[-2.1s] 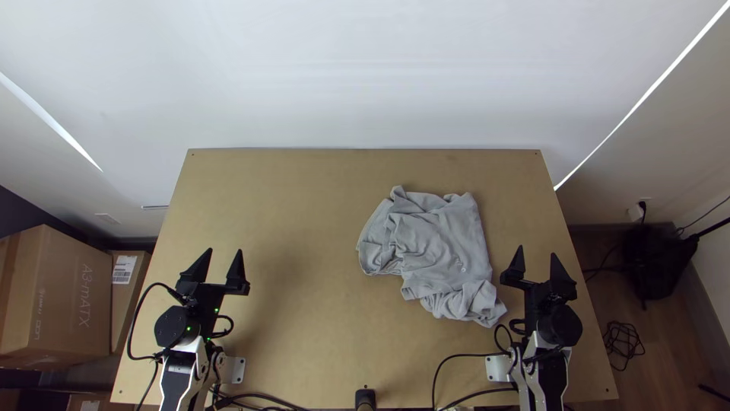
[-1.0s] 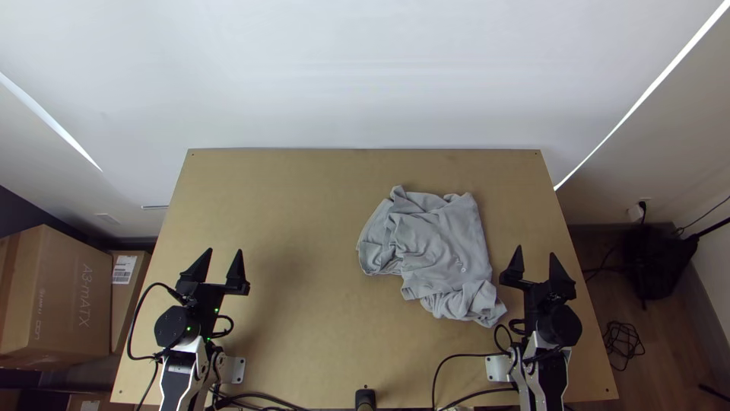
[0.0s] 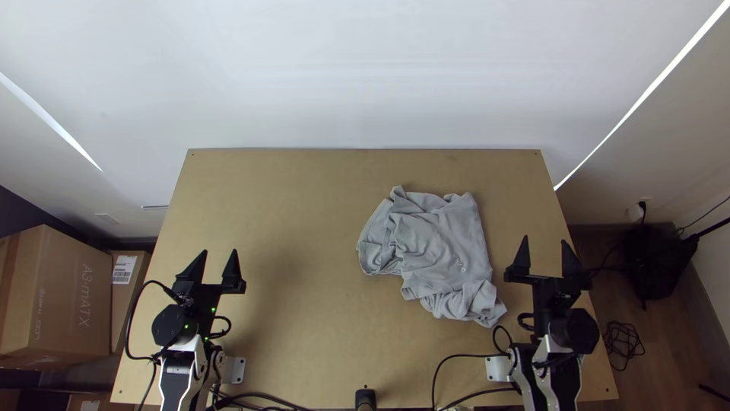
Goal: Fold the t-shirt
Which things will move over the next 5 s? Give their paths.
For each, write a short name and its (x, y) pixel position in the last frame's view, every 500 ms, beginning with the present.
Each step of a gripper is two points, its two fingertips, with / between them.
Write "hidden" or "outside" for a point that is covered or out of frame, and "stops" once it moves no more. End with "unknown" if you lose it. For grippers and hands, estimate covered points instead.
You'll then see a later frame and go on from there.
robot's left gripper: (209, 250)/(241, 251) (202, 220)/(237, 222) (207, 189)/(245, 194) (214, 209)/(251, 213) (215, 212)/(251, 214) (214, 212)/(250, 214) (253, 224)/(285, 236) (305, 211)/(333, 227) (347, 199)/(373, 213) (374, 199)/(399, 204) (390, 202)/(413, 206)
robot's right gripper: (524, 233)/(565, 238) (506, 196)/(549, 190) (428, 227)/(462, 203) (403, 252)/(431, 230) (397, 267)/(423, 249) (389, 265)/(413, 247) (420, 237)/(449, 224) (461, 228)/(494, 223) (523, 232)/(523, 232) (515, 220)/(551, 229) (521, 222)/(556, 232)

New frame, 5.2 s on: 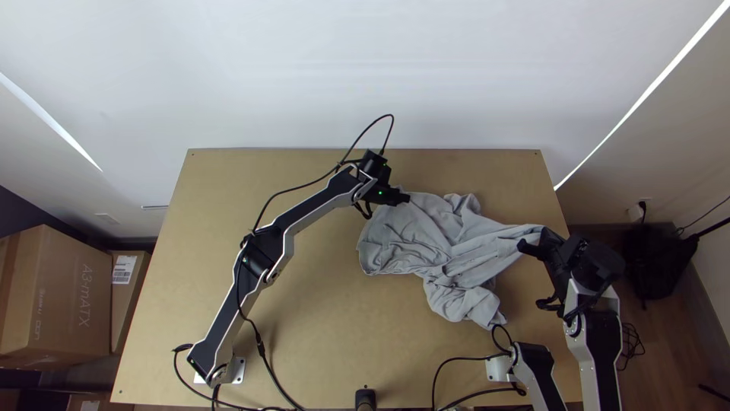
grey t-shirt: (441, 249) (414, 216) (396, 197) (406, 232) (395, 244) stops
robot's left gripper: (390, 200)/(414, 204) (331, 134)/(357, 131) (297, 167)/(297, 167) (302, 270)/(325, 288) (295, 267)/(316, 284) (313, 240)/(335, 240) (312, 244)/(332, 241) (315, 246)/(336, 242) (319, 248)/(339, 244) (323, 247)/(343, 243) (325, 245)/(345, 241)
robot's right gripper: (542, 225)/(546, 226) (545, 198)/(545, 198) (540, 174)/(540, 174) (540, 197)/(540, 197) (528, 220)/(528, 220) (512, 211)/(538, 229) (526, 220)/(526, 220) (524, 219)/(527, 221) (530, 220)/(530, 220) (516, 214)/(541, 234) (516, 214)/(541, 233)

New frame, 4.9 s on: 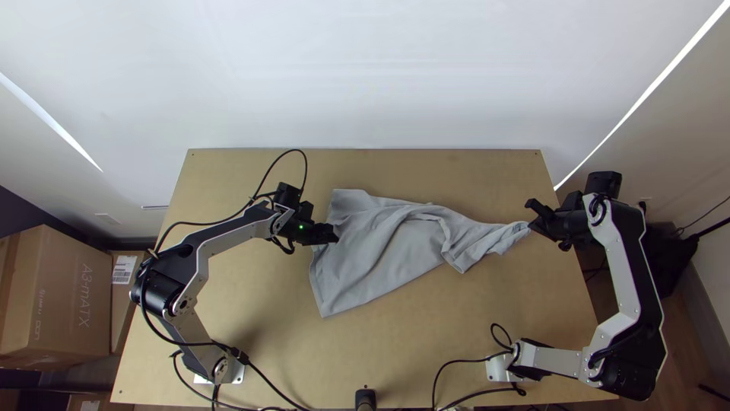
grey t-shirt: (396, 244) (394, 242) (388, 218) (401, 163) (406, 169) (395, 232) (391, 257) stops
robot's left gripper: (325, 246)/(346, 242) (315, 240)/(335, 234) (275, 200)/(298, 194) (207, 129)/(234, 120) (206, 191)/(234, 187) (265, 254)/(288, 252) (273, 262)/(296, 259) (271, 255)/(295, 253) (268, 254)/(292, 253) (263, 254)/(287, 253) (268, 248)/(292, 248)
robot's right gripper: (516, 214)/(541, 234) (528, 223)/(528, 223) (511, 178)/(540, 191) (541, 72)/(579, 82) (566, 77)/(603, 85) (478, 192)/(507, 198) (478, 193)/(506, 201) (479, 194)/(506, 202) (481, 193)/(508, 202) stops

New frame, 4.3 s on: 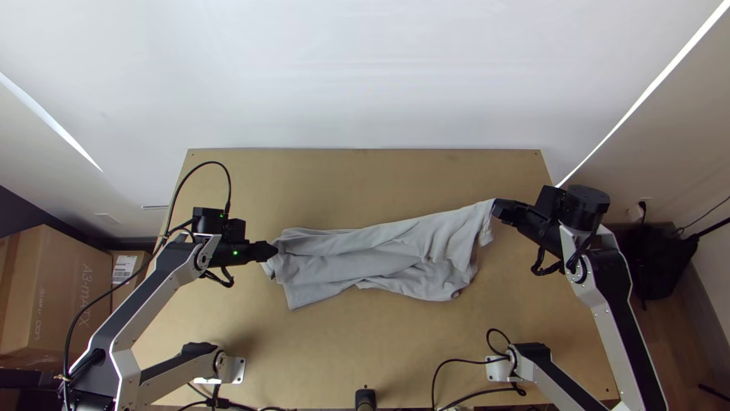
grey t-shirt: (391, 257) (392, 256) (392, 256) (382, 238) (379, 171) (381, 170) (387, 273) (370, 292) (365, 293) (371, 294) (375, 274)
robot's left gripper: (263, 254)/(287, 253) (265, 249)/(288, 249) (265, 249)/(288, 249) (254, 206)/(254, 206) (184, 122)/(222, 120) (57, 67)/(117, 62) outside (137, 182)/(137, 182) (206, 204)/(235, 201) (253, 193)/(253, 193) (262, 173)/(262, 173)
robot's right gripper: (481, 193)/(508, 202) (483, 193)/(510, 201) (487, 192)/(515, 201) (488, 174)/(517, 185) (516, 90)/(550, 101) (636, 20)/(681, 33) outside (552, 168)/(581, 166) (469, 195)/(473, 195) (456, 181)/(459, 182) (454, 158)/(454, 158)

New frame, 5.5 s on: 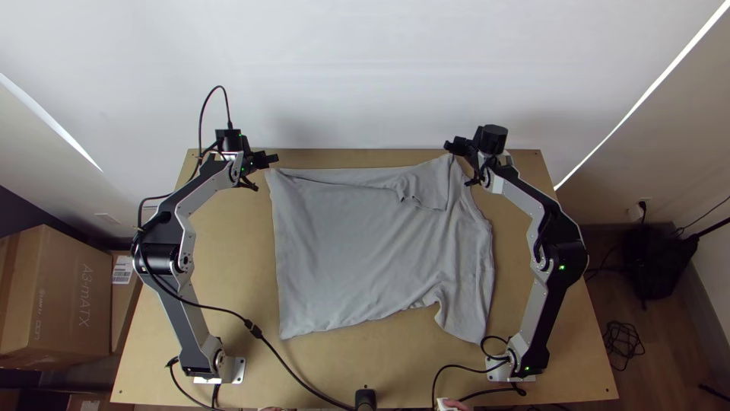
robot's left gripper: (250, 161)/(275, 157) (224, 152)/(252, 145) (219, 158)/(251, 154) (223, 183)/(255, 181) (223, 188)/(256, 186) (223, 188)/(256, 186) (229, 208)/(262, 210) (248, 288)/(271, 310) (261, 314)/(279, 340) (272, 320)/(288, 348) (281, 318)/(297, 345)
robot's right gripper: (447, 133)/(473, 139) (476, 146)/(503, 156) (513, 198)/(536, 213) (500, 247)/(523, 258) (488, 259)/(512, 268) (481, 264)/(504, 272) (478, 268)/(502, 274) (480, 265)/(505, 271) stops

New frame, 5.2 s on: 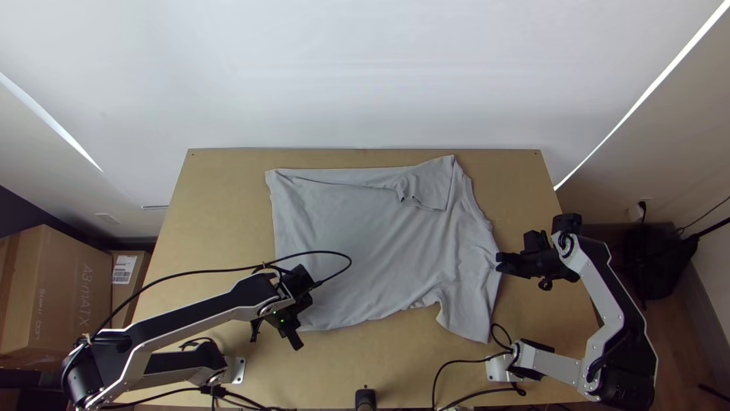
grey t-shirt: (382, 247) (386, 228) (367, 191) (350, 139) (347, 122) (377, 247) (358, 311) (356, 307) (357, 280) (357, 266) (357, 251)
robot's left gripper: (284, 317)/(300, 344) (253, 282)/(278, 297) (214, 190)/(248, 198) (144, 88)/(191, 90) (26, 45)/(88, 36) outside (189, 235)/(225, 232) (221, 223)/(250, 219) (233, 194)/(259, 190) (241, 174)/(266, 170) (241, 170)/(265, 165)
robot's right gripper: (484, 264)/(509, 271) (490, 247)/(516, 255) (492, 175)/(520, 181) (513, 64)/(546, 71) (621, 8)/(663, 16) outside (473, 210)/(499, 210) (448, 203)/(472, 210) (445, 177)/(467, 186) (439, 155)/(460, 165) (440, 146)/(462, 158)

